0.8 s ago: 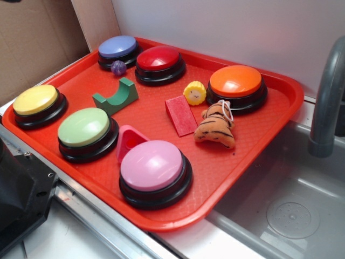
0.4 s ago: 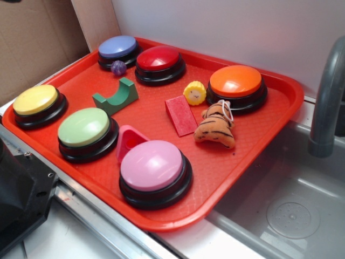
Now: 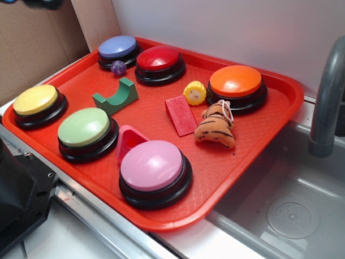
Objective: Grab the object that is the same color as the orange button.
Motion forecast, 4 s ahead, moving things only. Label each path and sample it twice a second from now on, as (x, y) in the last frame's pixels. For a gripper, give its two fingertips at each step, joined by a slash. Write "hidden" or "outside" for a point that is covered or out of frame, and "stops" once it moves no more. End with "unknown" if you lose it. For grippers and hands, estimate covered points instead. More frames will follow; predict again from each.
orange plush tiger: (216, 126) (216, 126) (216, 126) (216, 126) (215, 126) (212, 127) (201, 123) (170, 91) (127, 42)
robot's right gripper: (22, 4)/(56, 7) (109, 33)/(157, 31) (174, 76)/(224, 74) (193, 110)/(241, 110) (196, 123)/(241, 125) (203, 129)/(233, 130) (199, 130)/(226, 131) (172, 87)/(199, 89) (120, 41)/(146, 43)

